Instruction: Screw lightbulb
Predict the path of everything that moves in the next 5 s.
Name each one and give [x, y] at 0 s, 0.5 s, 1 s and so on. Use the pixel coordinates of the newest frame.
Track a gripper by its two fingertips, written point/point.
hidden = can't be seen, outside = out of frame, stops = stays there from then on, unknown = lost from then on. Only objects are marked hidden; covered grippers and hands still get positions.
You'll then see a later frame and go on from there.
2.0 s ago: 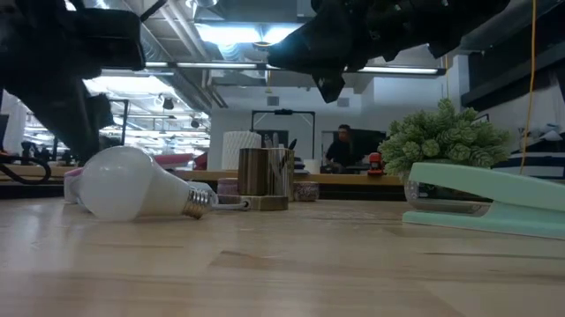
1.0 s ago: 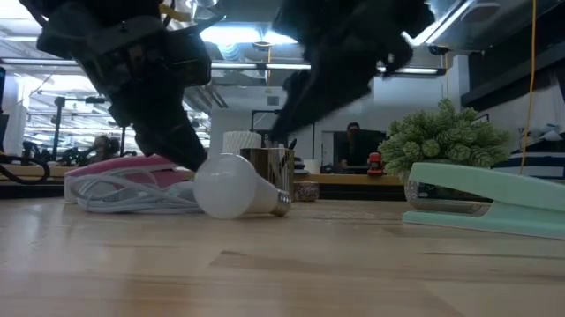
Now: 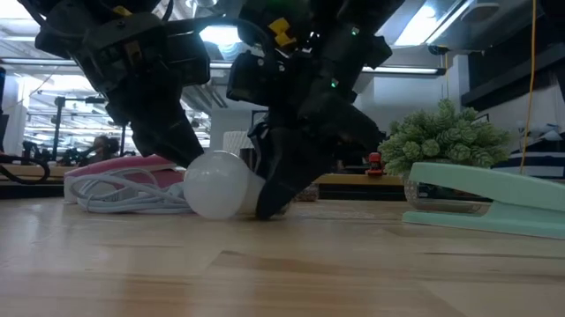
white light bulb: [230, 186] [221, 141] [228, 103] [244, 70] [260, 37] [248, 76] [250, 105] [260, 110] [257, 115] stops
robot's left gripper: [202, 170]/[201, 161] [186, 118]/[184, 105] [167, 69]/[164, 52] [166, 72]/[162, 56] [179, 74]/[178, 62] [202, 58]/[205, 47] [231, 82]/[236, 73] [242, 91]/[248, 84] [252, 81]/[259, 74] [247, 94]/[254, 88] [256, 103]/[263, 95]
robot's right gripper: [259, 210]/[252, 206] [247, 175]/[245, 175] [221, 82]/[223, 91] outside/[215, 9] [246, 46]/[251, 62] [232, 92]/[239, 106] [237, 115]/[245, 128] [252, 124]/[259, 136] [245, 132]/[254, 141] [243, 137]/[252, 146] [243, 139]/[252, 147]

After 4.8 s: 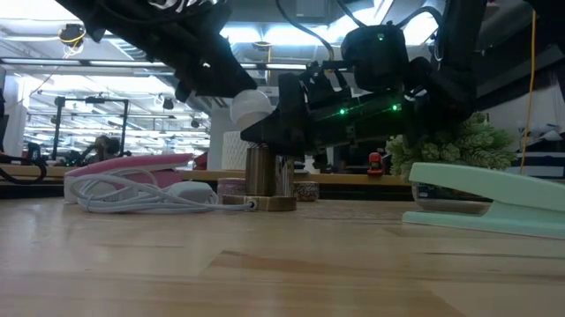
robot's left gripper: [250, 96]/[257, 89] [260, 103]/[266, 95] [259, 103]/[265, 95] [259, 103]/[265, 95] [259, 104]/[265, 95] [258, 103]/[264, 95] [257, 98]/[262, 89] stops
robot's right gripper: [243, 138]/[252, 147] [243, 139]/[252, 148] [241, 137]/[252, 148] [237, 135]/[252, 152] [233, 121]/[243, 145] [234, 133]/[244, 155] [234, 111]/[240, 137] [239, 116]/[242, 143] [245, 134]/[246, 158] [244, 153]/[254, 168] [246, 155]/[261, 165]

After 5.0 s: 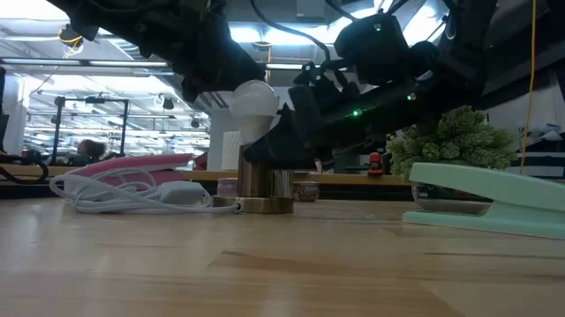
robot's right gripper: [246, 155]/[261, 165] [240, 143]/[253, 155] [266, 126]/[272, 139] [291, 80]/[293, 95] [279, 58]/[279, 59] [270, 58]/[270, 59] [264, 63]/[265, 64] [273, 88]/[274, 88] [271, 88]/[271, 89] [264, 72]/[264, 72] [261, 81]/[262, 82]

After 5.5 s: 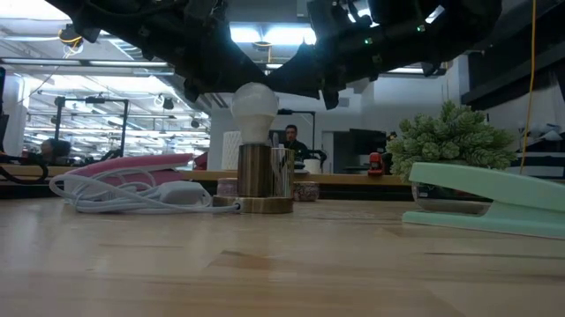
robot's left gripper: [259, 92]/[264, 83] [259, 92]/[264, 83] [260, 92]/[264, 83] [264, 84]/[268, 75] [264, 76]/[268, 66] [240, 60]/[243, 49] [229, 79]/[229, 78] [238, 98]/[238, 98] [238, 99]/[238, 99] [236, 103]/[236, 103] [238, 99]/[238, 99]
robot's right gripper: [262, 85]/[262, 85] [257, 73]/[257, 74] [257, 84]/[257, 85] stops

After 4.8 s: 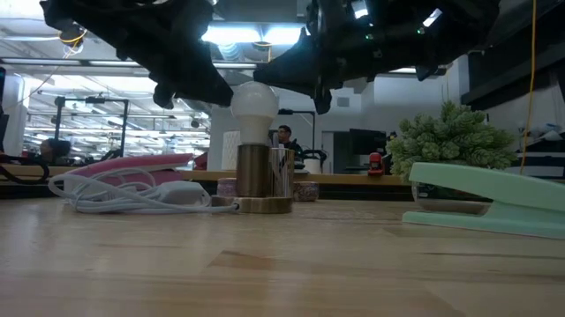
robot's left gripper: [237, 101]/[237, 101] [238, 91]/[238, 91] [230, 52]/[230, 52] [237, 80]/[237, 80] [240, 95]/[240, 95] [239, 95]/[239, 95] [252, 70]/[252, 70] [249, 84]/[249, 84] stops

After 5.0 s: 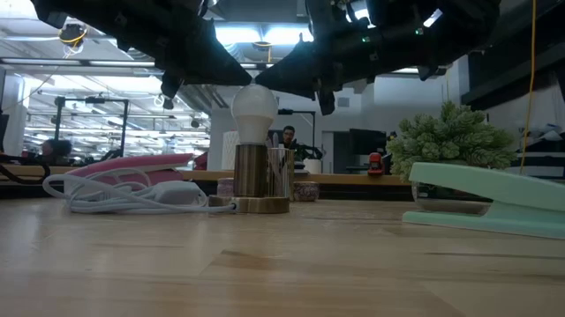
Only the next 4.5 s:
robot's left gripper: [249, 86]/[249, 86] [255, 71]/[255, 71] [244, 69]/[244, 69] [239, 91]/[239, 91] [241, 93]/[241, 93] [239, 93]/[240, 93] [241, 93]/[241, 93] [246, 73]/[246, 73] [244, 88]/[244, 88] [243, 89]/[243, 89]

